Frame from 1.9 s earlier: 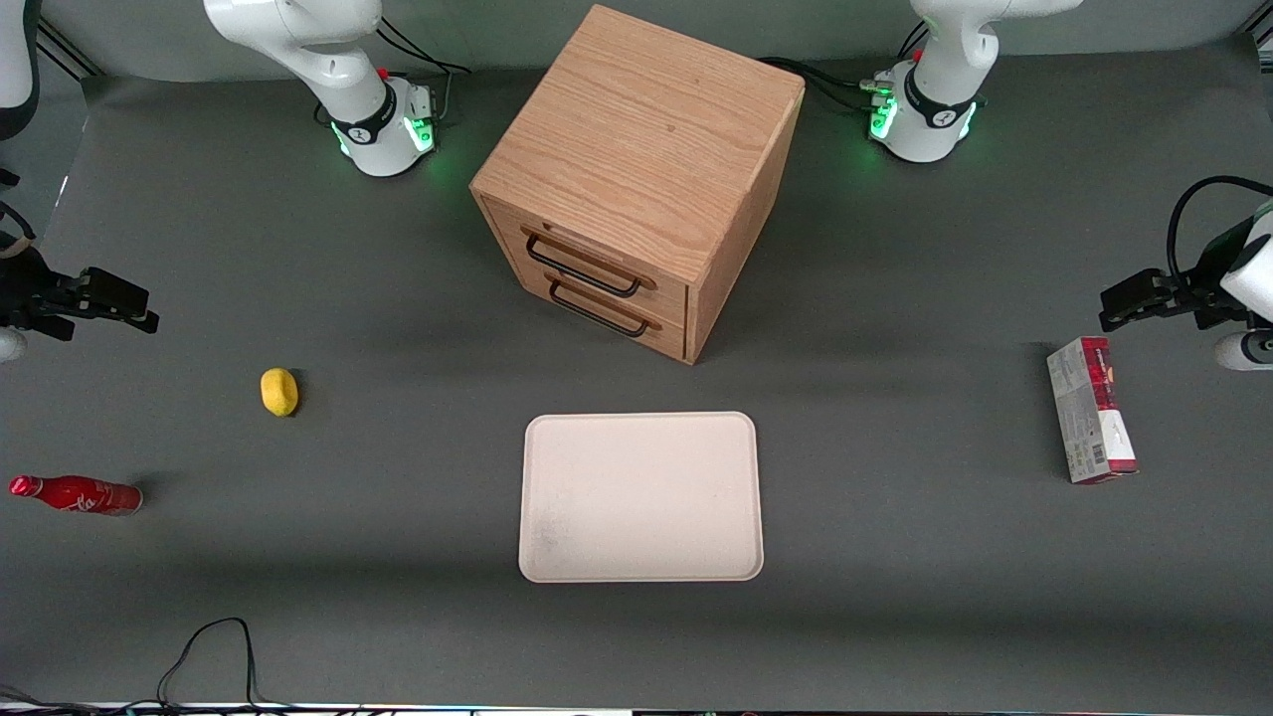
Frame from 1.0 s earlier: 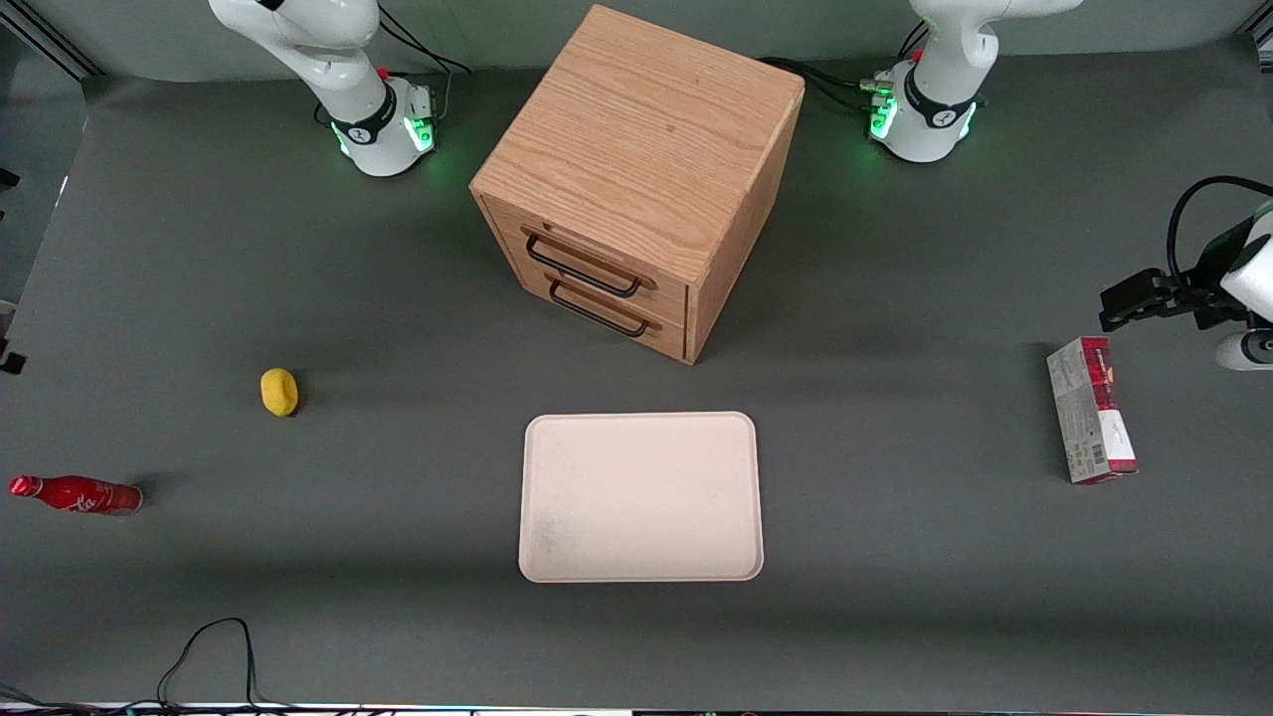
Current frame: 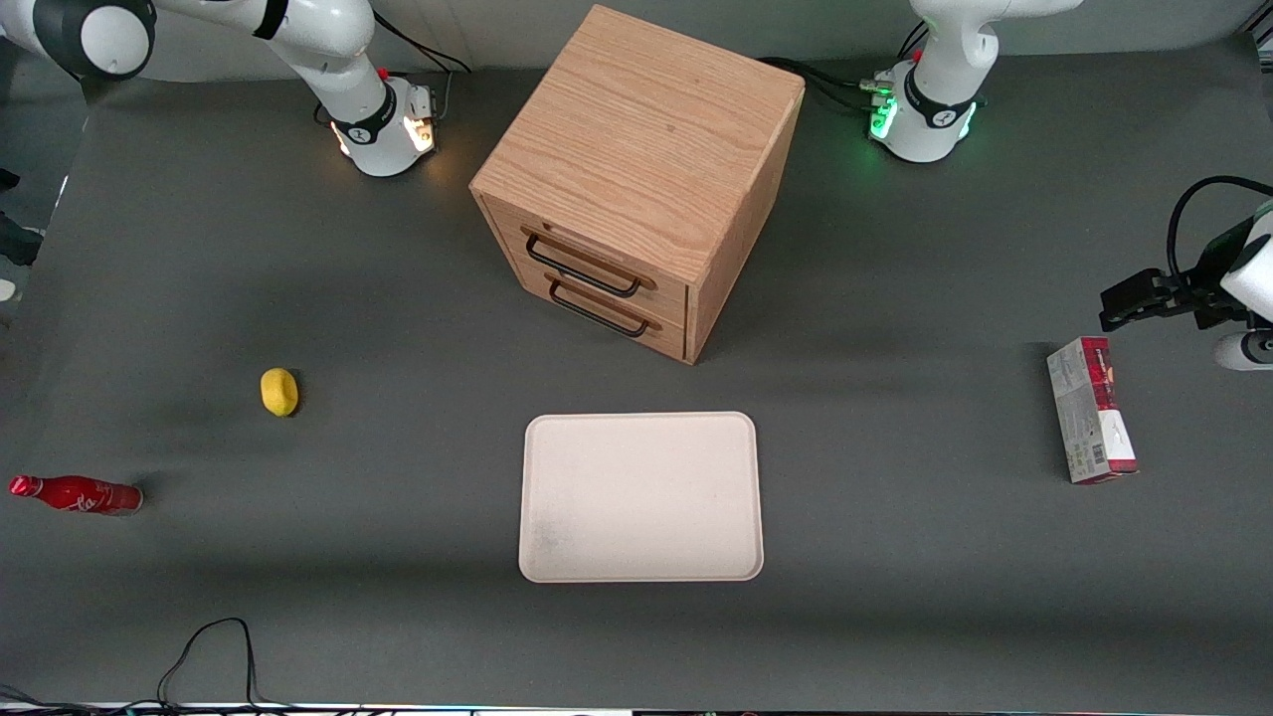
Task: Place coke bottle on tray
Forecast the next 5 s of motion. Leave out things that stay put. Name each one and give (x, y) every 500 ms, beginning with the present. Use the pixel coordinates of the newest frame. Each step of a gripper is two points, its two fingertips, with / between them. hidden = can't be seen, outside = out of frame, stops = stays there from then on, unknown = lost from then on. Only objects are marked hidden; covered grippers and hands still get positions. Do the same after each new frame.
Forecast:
red coke bottle: (82, 493) (82, 493) (82, 493) (82, 493) (82, 493) (81, 493) (77, 495) (72, 497) (21, 455) hidden (58, 383)
gripper: outside outside outside/(26, 469) outside/(47, 470) outside/(57, 481) (5, 487)/(60, 483) (31, 490)/(53, 487) (30, 492)/(52, 488) outside outside outside

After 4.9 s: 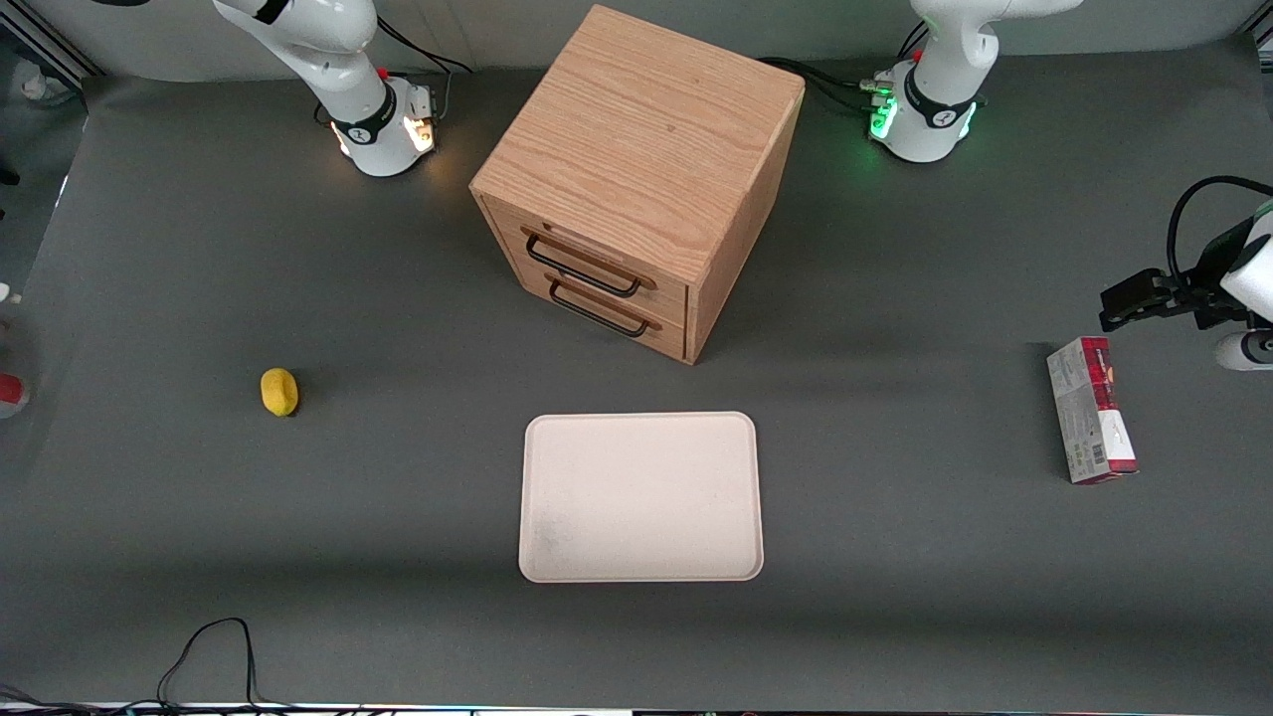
red coke bottle: (4, 390) (205, 363) (329, 384) (448, 407) (519, 461) (540, 495) stops
gripper: outside (145, 343)/(179, 338) (358, 329)/(389, 326) (442, 382)/(471, 379) (496, 450)/(521, 447) (520, 490)/(543, 488) (523, 491)/(544, 490) (504, 492)/(557, 489) (478, 463)/(546, 459) (412, 381)/(491, 377) (282, 348)/(362, 355)

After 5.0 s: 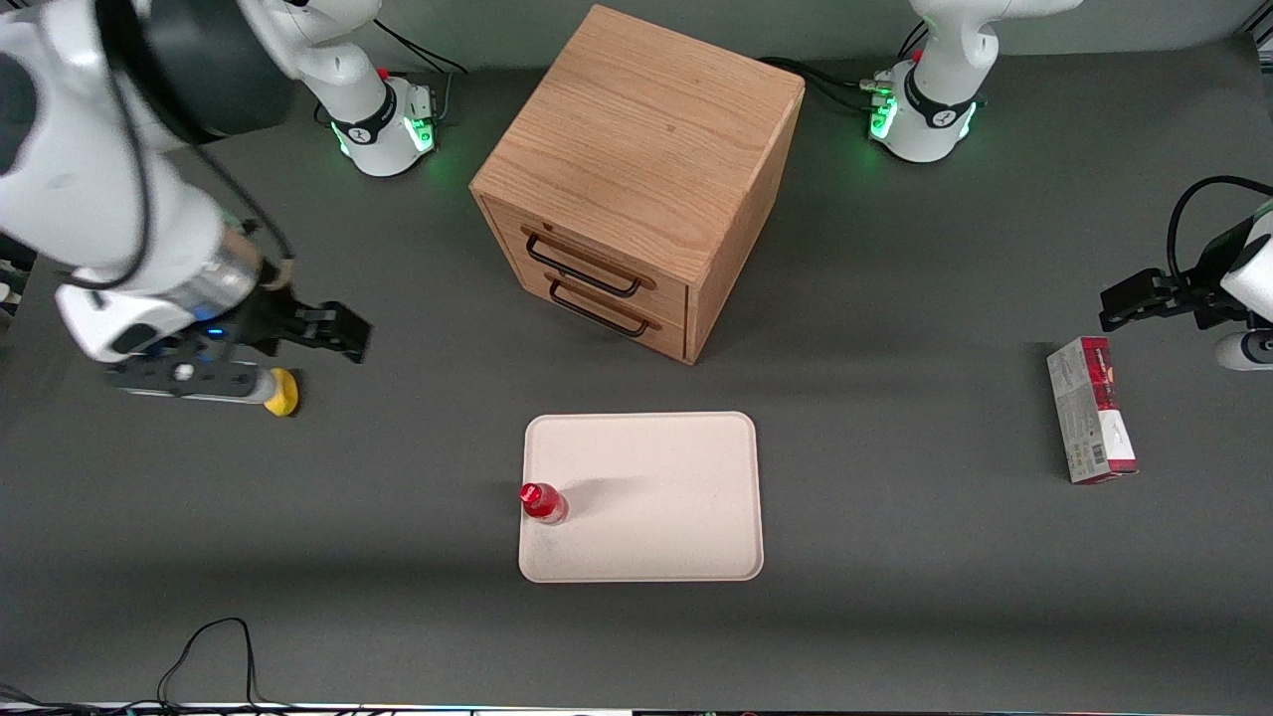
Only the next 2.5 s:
gripper: (277, 348)/(356, 354) (148, 324)/(225, 327) (105, 317)/(183, 313) (92, 318)/(170, 316) stops

